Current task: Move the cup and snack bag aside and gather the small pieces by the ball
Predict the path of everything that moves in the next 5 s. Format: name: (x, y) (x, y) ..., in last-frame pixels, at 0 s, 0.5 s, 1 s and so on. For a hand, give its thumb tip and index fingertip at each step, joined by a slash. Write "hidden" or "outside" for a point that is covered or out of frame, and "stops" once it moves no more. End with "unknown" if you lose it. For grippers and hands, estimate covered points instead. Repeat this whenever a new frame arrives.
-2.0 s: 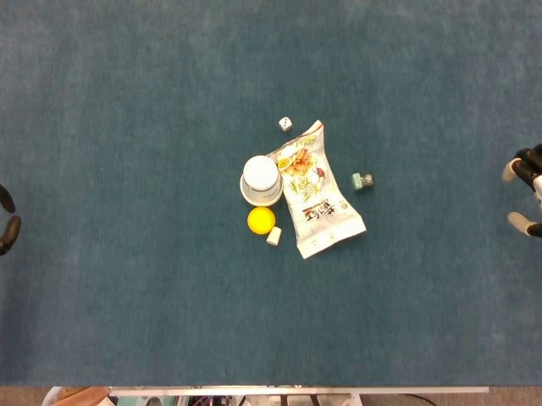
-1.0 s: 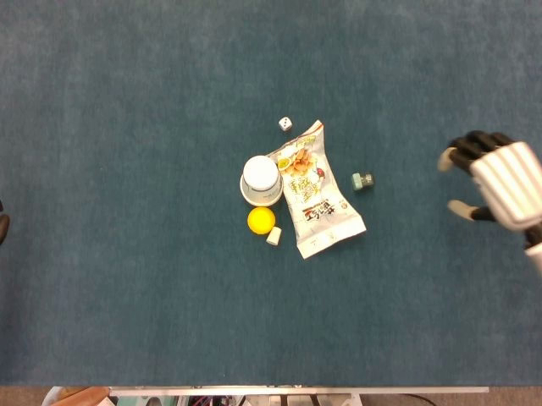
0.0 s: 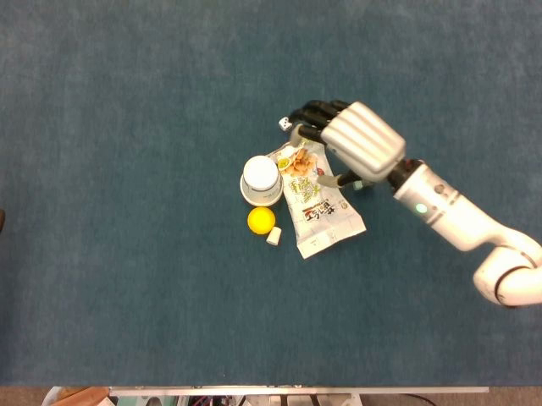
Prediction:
white paper cup: (261, 180) (261, 180) (261, 180) (265, 181) (265, 169) (286, 143) (367, 119) (446, 122) (497, 136) (512, 170) (508, 182)
right robot hand: (320, 179)/(294, 142) (291, 191)/(252, 148) (277, 197)/(238, 160) (273, 198)/(247, 171) (271, 189)/(249, 159) (292, 168)/(273, 134) (371, 147)/(354, 109) (444, 149)/(433, 108) (491, 159)/(485, 118) (505, 190)/(498, 152) (501, 204)/(491, 160)

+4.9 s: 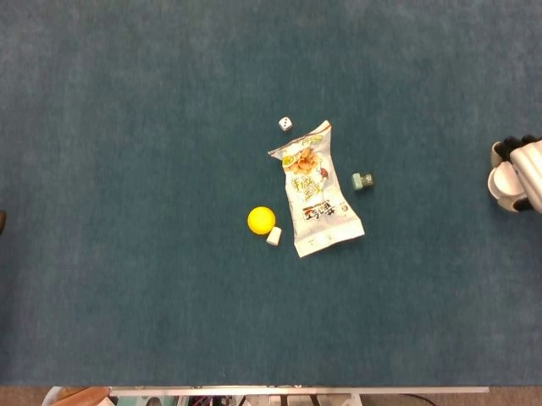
white paper cup: (510, 182) (496, 186) (468, 197) (462, 199) stops
white snack bag: (315, 190) (315, 190) (315, 190) (315, 190) (315, 190) (315, 190) (313, 190) (324, 192) (332, 185) (350, 178) (412, 218)
right robot hand: (500, 201)/(495, 165) (494, 208)/(468, 141) (459, 195)/(425, 128) (395, 195)/(341, 151) (355, 195)/(302, 172) (338, 193)/(287, 179) (332, 194)/(286, 179) (325, 197)/(297, 176) (327, 186)/(306, 165) (349, 176)/(325, 157) (413, 215)/(386, 192)

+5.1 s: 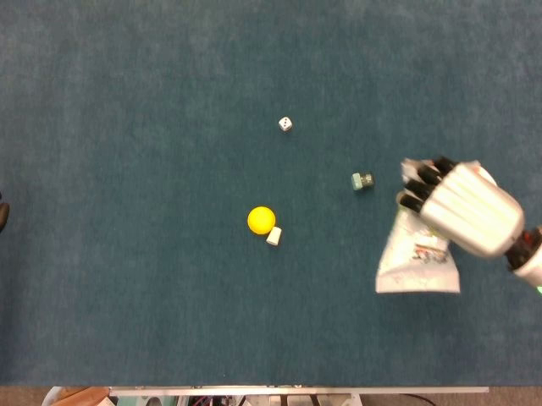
white paper cup: (462, 197) (462, 197) (457, 191) (452, 183) stops
white snack bag: (426, 228) (460, 255) (470, 266) stops
right robot hand: (428, 225)/(400, 201) (464, 250)/(441, 223) (475, 263)/(445, 229) (462, 255)/(421, 212) (420, 226)/(382, 189) (396, 209)/(361, 175) (389, 207)/(358, 169) (378, 201)/(355, 163) (364, 199)/(349, 161) (361, 193)/(352, 169) (359, 189)/(352, 169)

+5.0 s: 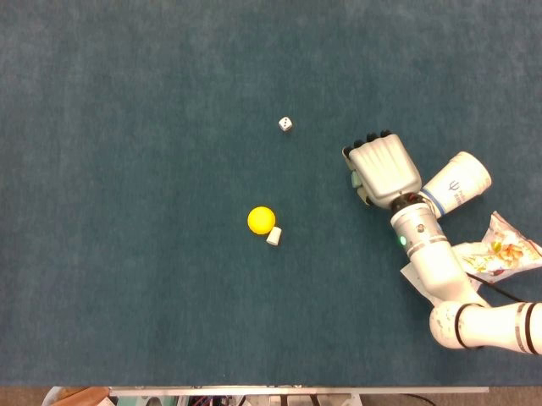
small pale green block: (362, 178) (354, 177) (336, 174) (288, 199) (280, 208) (285, 199) stops
right robot hand: (359, 189)/(352, 169) (351, 187)/(344, 168) (334, 186)/(327, 166) (288, 211)/(279, 190) (282, 220)/(271, 200) (291, 206)/(269, 170) (292, 169)/(271, 137) (280, 137)/(254, 110) (282, 133)/(255, 106) (283, 133)/(254, 108) (291, 132)/(263, 110)

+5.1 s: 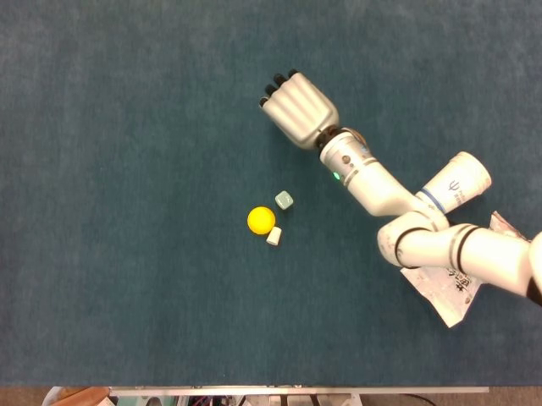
right robot hand: (292, 132)/(265, 110) (307, 130)/(288, 108) (294, 130)/(276, 111) (293, 129)/(274, 109) (290, 129)/(271, 107) (290, 128)/(271, 106) (290, 128)/(271, 106) (289, 127)/(275, 109) (287, 124)/(277, 112) (287, 124)/(270, 106) (287, 126)/(268, 106)

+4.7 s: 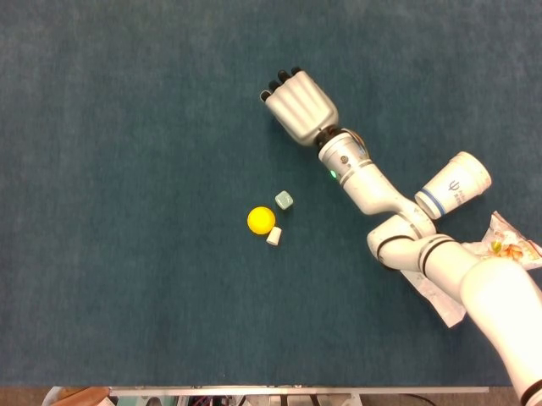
white die: hidden hidden (280, 122) (265, 145) (275, 181) (280, 200) (272, 200) (251, 182) (246, 178) stops
right robot hand: (287, 126)/(265, 102) (287, 127)/(271, 109) (285, 128)/(273, 114) (270, 152)/(259, 139) (281, 187)/(270, 174) (286, 205)/(274, 194) (281, 205)/(264, 191) (308, 178)/(274, 145) (429, 167)/(408, 125) outside outside

